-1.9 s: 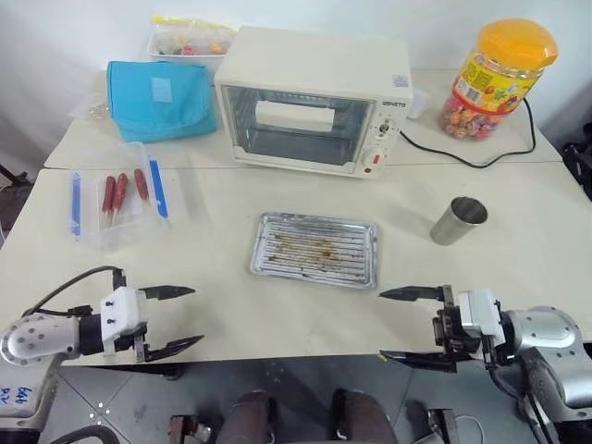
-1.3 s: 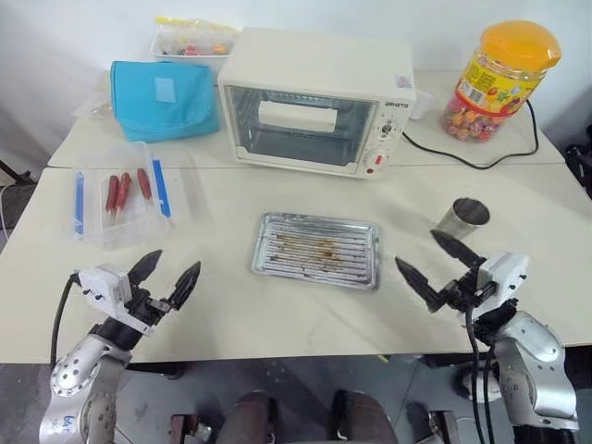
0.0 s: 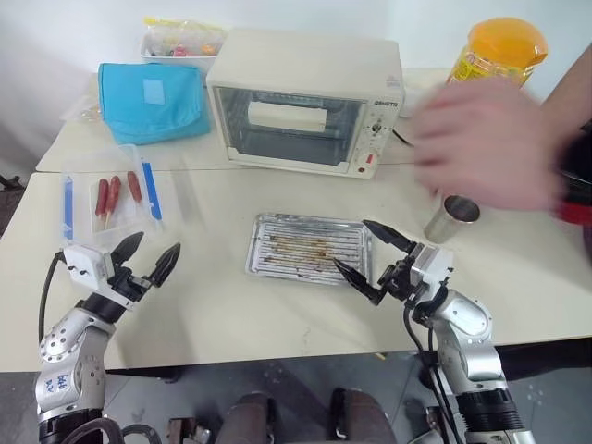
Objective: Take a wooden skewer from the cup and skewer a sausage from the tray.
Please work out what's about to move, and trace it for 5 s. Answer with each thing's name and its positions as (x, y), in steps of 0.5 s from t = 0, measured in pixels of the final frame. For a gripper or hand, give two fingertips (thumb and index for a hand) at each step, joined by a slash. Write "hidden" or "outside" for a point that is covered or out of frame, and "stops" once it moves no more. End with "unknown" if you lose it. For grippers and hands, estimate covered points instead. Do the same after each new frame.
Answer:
left gripper: (143, 232)/(180, 243) (140, 245)/(178, 255) (137, 258)/(176, 267) (139, 264)/(176, 273) (139, 266)/(176, 275) (138, 261)/(177, 270) (148, 259)/(184, 274) (169, 267)/(198, 296) (180, 272)/(207, 306) (150, 261)/(186, 281) (128, 253)/(170, 262)
right gripper: (363, 220)/(332, 258) (355, 226)/(329, 266) (348, 231)/(327, 275) (339, 243)/(326, 292) (334, 248)/(323, 299) (344, 233)/(327, 281) (362, 228)/(341, 273) (384, 246)/(367, 291) (390, 271)/(377, 316) (365, 236)/(348, 282) (337, 207)/(318, 256)
hand on the left: (462, 199)/(438, 199) (465, 201)/(438, 200) (467, 203)/(438, 201) (467, 203)/(438, 201) (467, 203)/(438, 201) (483, 187)/(465, 186) (558, 156)/(546, 150) outside outside outside outside
hand on the right: (427, 104)/(409, 130) (259, 148)/(240, 178) (91, 192)/(70, 226) (88, 201)/(73, 223) (82, 161)/(83, 187) (384, 86)/(385, 113) outside outside outside outside outside

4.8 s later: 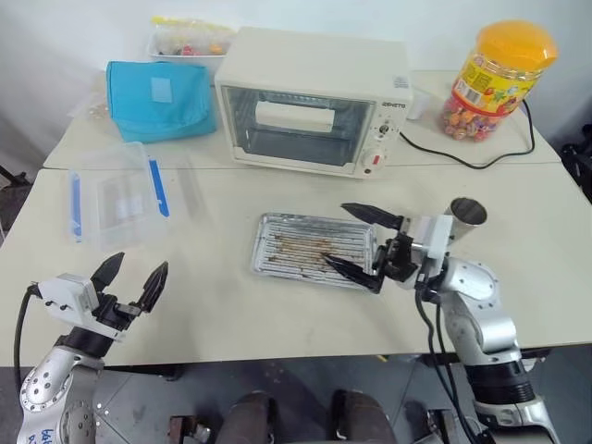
white paper tissue: hidden hidden hidden hidden hidden hidden hidden hidden (504, 20) (367, 171) (317, 236)
left gripper: (124, 253)/(167, 262) (133, 255)/(175, 264) (150, 255)/(188, 269) (168, 256)/(202, 277) (165, 254)/(200, 275) (159, 252)/(194, 271) (152, 254)/(189, 272) (153, 252)/(190, 270) (155, 250)/(192, 266) (154, 261)/(190, 282) (142, 264)/(180, 282)
right gripper: (340, 205)/(321, 253) (332, 211)/(315, 260) (337, 225)/(322, 274) (349, 243)/(336, 289) (343, 243)/(330, 288) (340, 241)/(325, 286) (340, 238)/(325, 282) (339, 227)/(322, 273) (344, 224)/(324, 270) (388, 252)/(370, 296) (409, 264)/(390, 305)
hand on the left: outside outside outside outside outside outside outside outside (453, 51)/(432, 39) (330, 167)/(321, 156) (295, 228)/(287, 218)

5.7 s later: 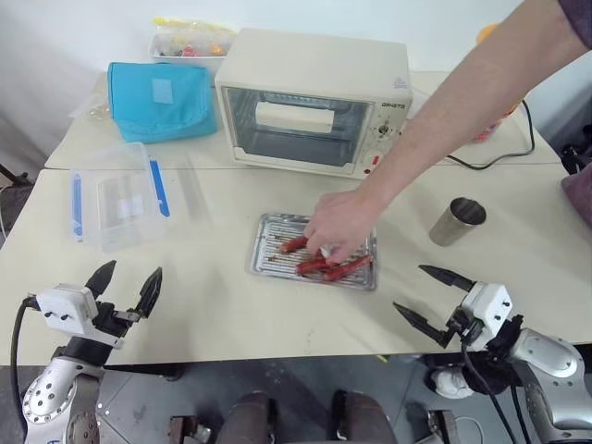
red sausage: (302, 241) (299, 239) (285, 238) stops
red sausage: (319, 263) (319, 255) (320, 254) (319, 254) (309, 252) stops
red sausage: (348, 268) (348, 268) (348, 268) (346, 254) (351, 256) (349, 252) stops
white paper tissue: (330, 246) (306, 228) (288, 227) (353, 242) (511, 141) hidden hidden hidden (541, 137) hidden (484, 153)
wooden skewer: hidden hidden hidden hidden (559, 213) (522, 165) (470, 184) (470, 209) (466, 214) (462, 210) (458, 196)
wooden skewer: hidden hidden hidden hidden (561, 214) (538, 167) (485, 181) (472, 213) (472, 220) stops
left gripper: (116, 260)/(161, 267) (128, 251)/(173, 257) (150, 261)/(192, 271) (145, 248)/(188, 258) (135, 249)/(177, 258) (132, 247)/(172, 253) (130, 245)/(170, 250) (132, 244)/(176, 249) (147, 252)/(191, 261) (151, 250)/(196, 261) (155, 244)/(200, 256)
right gripper: (418, 265)/(392, 302) (420, 266)/(394, 302) (421, 273)/(397, 309) (423, 261)/(395, 297) (424, 247)/(392, 282) (429, 238)/(393, 270) (429, 236)/(392, 268) (413, 239)/(376, 270) (405, 254)/(375, 289) (400, 262)/(374, 298) (398, 258)/(372, 295)
hand on the left: (328, 261)/(311, 253) (304, 239)/(288, 230) (282, 240)/(269, 225) (351, 258)/(335, 246) (489, 147)/(476, 144) (574, 117)/(566, 108) outside outside (525, 155)/(504, 159) (482, 196)/(468, 201) (467, 174)/(457, 179)
hand on the right: outside outside outside outside outside (516, 159)/(490, 173) (475, 186)/(461, 194) (475, 202)/(460, 200) (491, 211)/(474, 214) (490, 215)/(481, 218) (495, 211)/(489, 212)

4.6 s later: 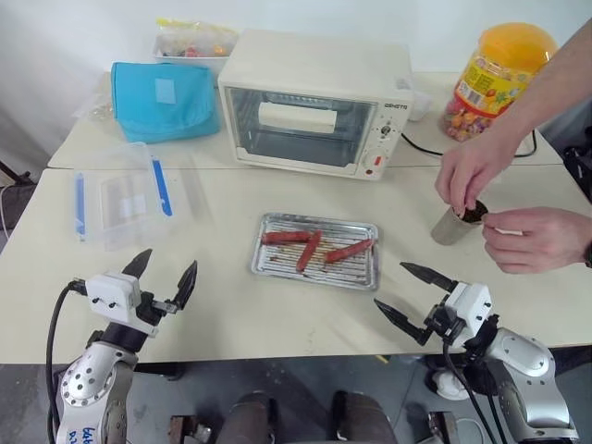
white paper tissue: hidden (484, 153) (505, 145) (490, 148) (447, 71) (413, 32) (398, 32) (401, 32) (402, 28) (399, 34) (410, 22)
wooden skewer: (461, 209) (457, 192) (471, 192) (462, 199) (461, 202) stops
left gripper: (152, 249)/(196, 261) (155, 243)/(201, 255) (155, 252)/(198, 268) (164, 266)/(201, 290) (165, 265)/(202, 289) (171, 275)/(206, 299) (168, 263)/(205, 286) (168, 272)/(204, 298) (171, 274)/(207, 302) (172, 277)/(208, 305) (173, 279)/(210, 306)
right gripper: (400, 263)/(374, 299) (398, 257)/(372, 294) (397, 251)/(373, 289) (391, 254)/(370, 292) (385, 245)/(365, 284) (377, 239)/(356, 276) (378, 231)/(357, 269) (375, 235)/(357, 275) (373, 235)/(357, 275) (376, 238)/(359, 279) (376, 242)/(361, 281)
hand on the left: (471, 206)/(459, 212) (466, 166)/(456, 170) (487, 154)/(479, 161) (478, 169)/(450, 167) (413, 83)/(390, 76) (375, 37)/(348, 29) (360, 31)/(329, 26) (366, 35)/(334, 28) (364, 35)/(332, 28) (364, 35)/(331, 28) (374, 27)/(348, 24)
hand on the right: (489, 216)/(482, 218) (496, 210)/(491, 210) (504, 205)/(499, 206) (495, 213)/(483, 215) (438, 107)/(404, 142) (420, 43)/(375, 95) (427, 39)/(378, 85) (400, 61)/(392, 76) (147, 174)/(136, 191) (204, 184)/(191, 197) (493, 175)/(472, 195)

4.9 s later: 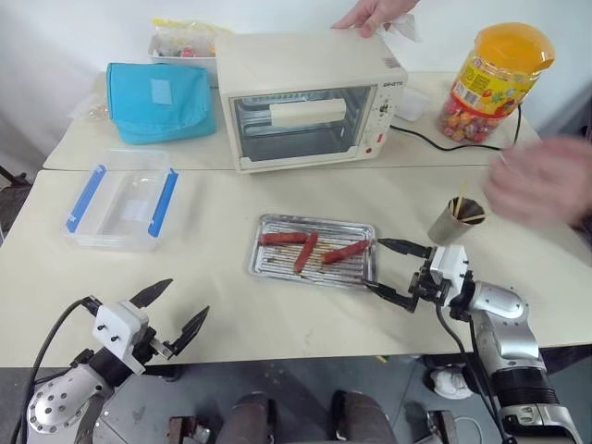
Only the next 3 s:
white paper tissue: (401, 28) (459, 5) (555, 14) hidden (524, 81) (538, 88) hidden
wooden skewer: (460, 203) (457, 202) (448, 196) stops
wooden skewer: (475, 218) (472, 216) (462, 207) stops
steel cup: (457, 220) (455, 218) (446, 211) stops
candy jar with orange lid: (496, 80) (496, 80) (495, 81) (484, 80) (437, 70) (410, 57) (413, 55)
white plastic case: (400, 97) (400, 97) (400, 97) (411, 96) (469, 88) (464, 111) (464, 111)
left gripper: (173, 279)/(209, 306) (175, 278)/(211, 305) (178, 274)/(214, 301) (180, 272)/(215, 301) (182, 270)/(217, 298) stops
hand on the left: (364, 35)/(332, 28) (432, 3)/(417, 14) (508, 26)/(485, 34) (417, 90)/(406, 83) (473, 80)/(459, 60) (506, 85)/(474, 64) outside
hand on the right: (504, 157)/(487, 180) (458, 226)/(428, 240) (468, 178)/(435, 198) (488, 20)/(471, 30) (432, 28)/(415, 19) (402, 35)/(392, 10) outside

